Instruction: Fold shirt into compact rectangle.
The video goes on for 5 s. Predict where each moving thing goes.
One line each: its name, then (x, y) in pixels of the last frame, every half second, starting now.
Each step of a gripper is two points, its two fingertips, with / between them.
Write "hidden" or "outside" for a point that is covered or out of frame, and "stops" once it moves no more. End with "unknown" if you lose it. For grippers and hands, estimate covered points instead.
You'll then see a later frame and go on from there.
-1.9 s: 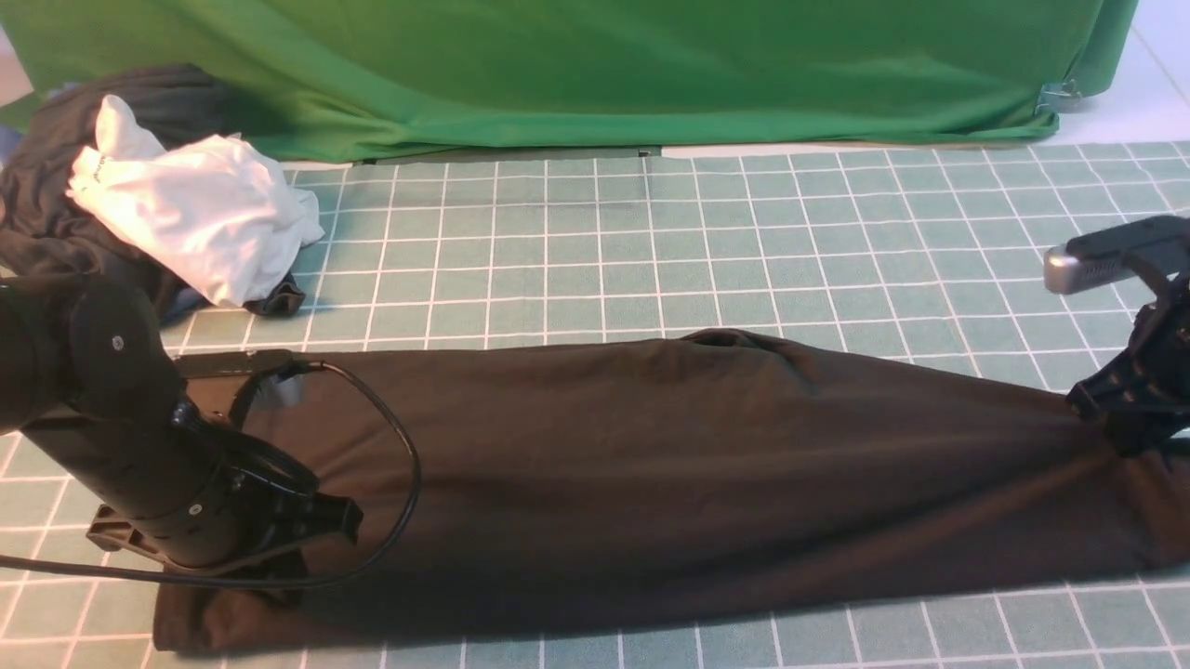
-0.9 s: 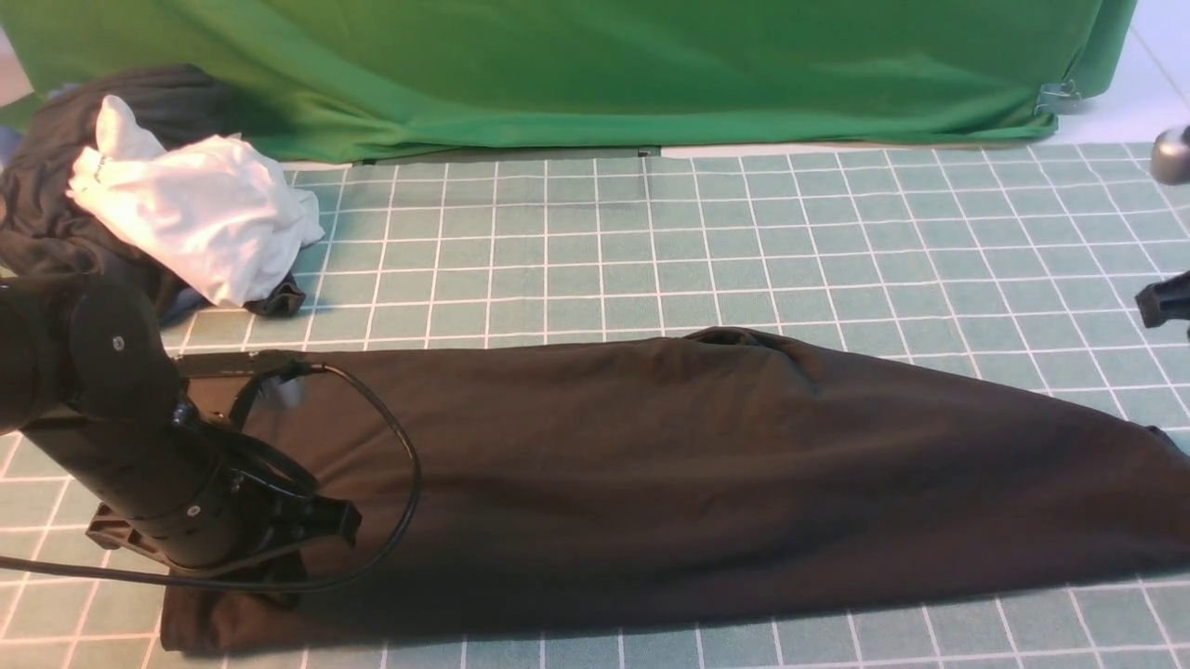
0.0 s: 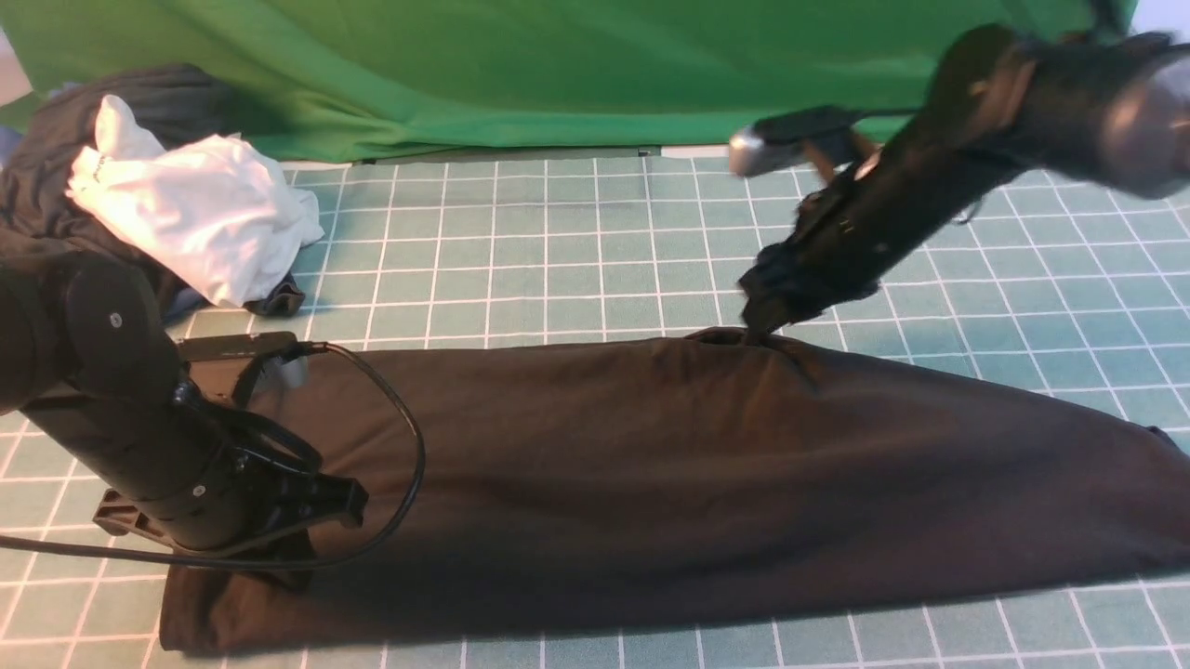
dark brown shirt: (673, 487) (673, 487) (677, 461) (671, 473) (669, 476) (669, 476) (733, 476) (794, 475) (743, 475) (665, 479) (588, 483)
robot's left gripper: (303, 571)/(304, 571) (303, 572)/(303, 572) (302, 573)/(303, 573) (298, 594)/(299, 594) (298, 543)/(299, 543) (257, 465)/(258, 465) (242, 485)/(243, 485) (238, 492)/(239, 492) (187, 491)/(188, 491) (186, 492)/(187, 492) (184, 502)/(185, 502)
robot's right gripper: (707, 329)/(735, 320) (695, 339)/(702, 335) (698, 259)/(705, 256) (724, 290)/(744, 278) (1074, 303)/(1078, 303) (1114, 453)/outside (1113, 471)/(1125, 472) outside (942, 272)/(950, 272) (487, 393)/(495, 392) (275, 527)/(312, 518)

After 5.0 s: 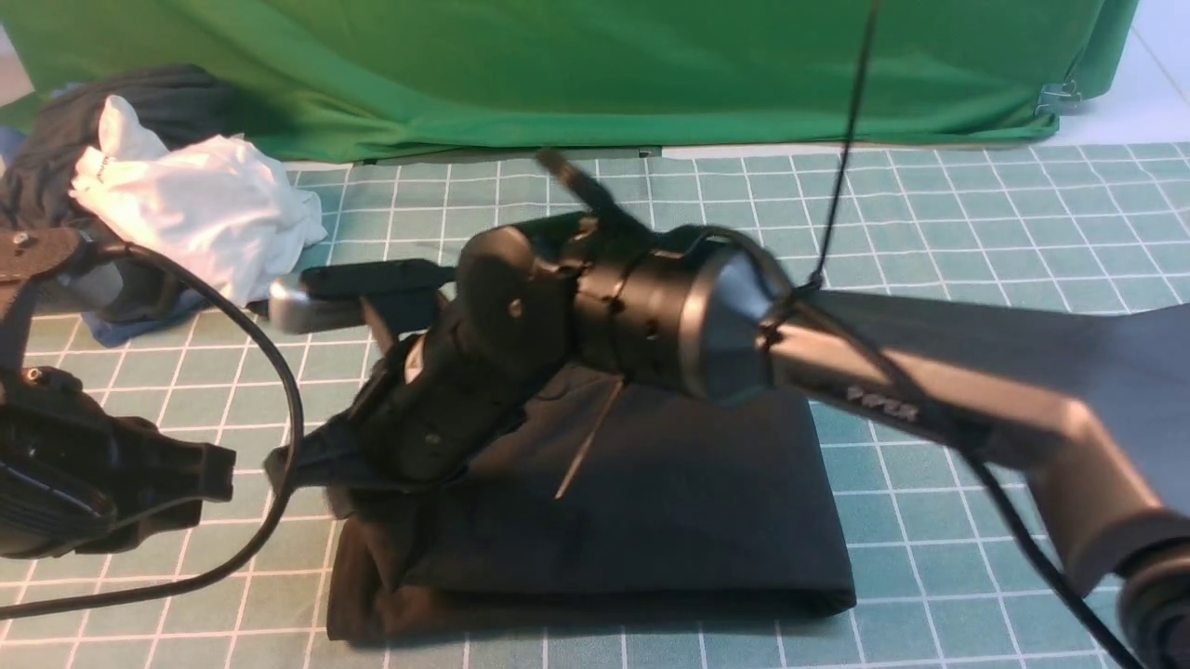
robot's left gripper: (184, 502)/(185, 502) (185, 508)/(186, 508) (348, 501)/(349, 501) (445, 532)/(446, 532) (359, 566)/(360, 566) (283, 478)/(284, 478) outside outside outside outside outside
robot's right gripper: (275, 527)/(312, 518) (295, 412)/(367, 382) (643, 317)/(645, 316) (707, 492)/(709, 491) (734, 596)/(736, 595) (850, 316)/(852, 314) outside outside outside stops

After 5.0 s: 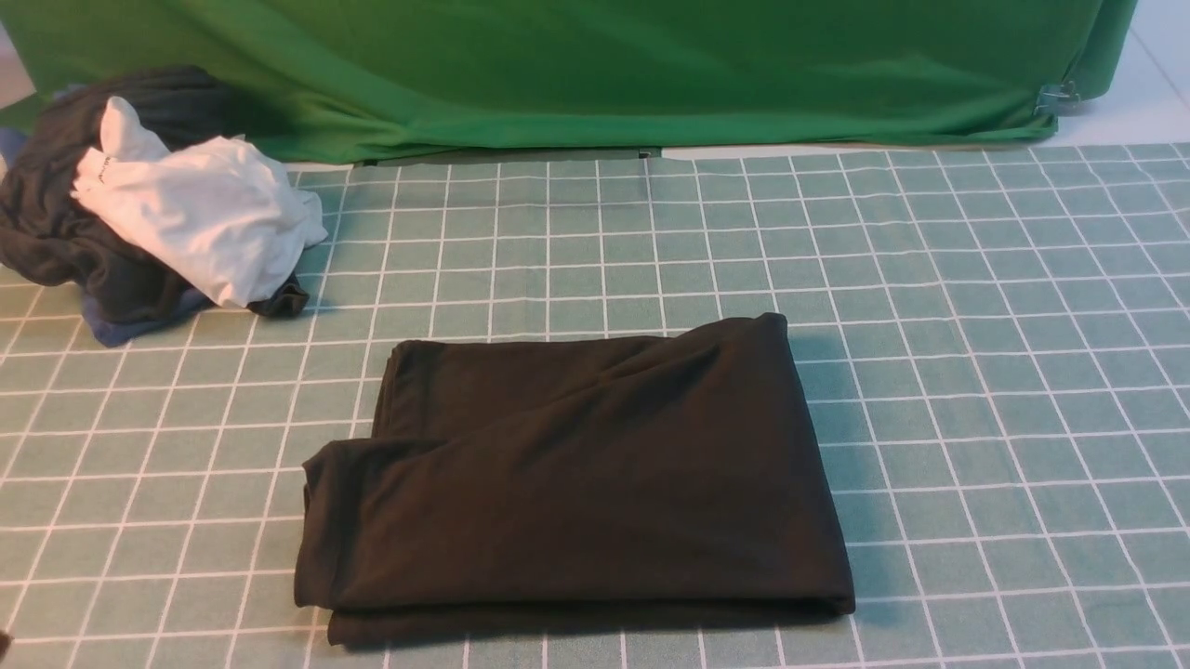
robot's left gripper: outside (45, 559)/(47, 559) (54, 565)/(56, 565) stops

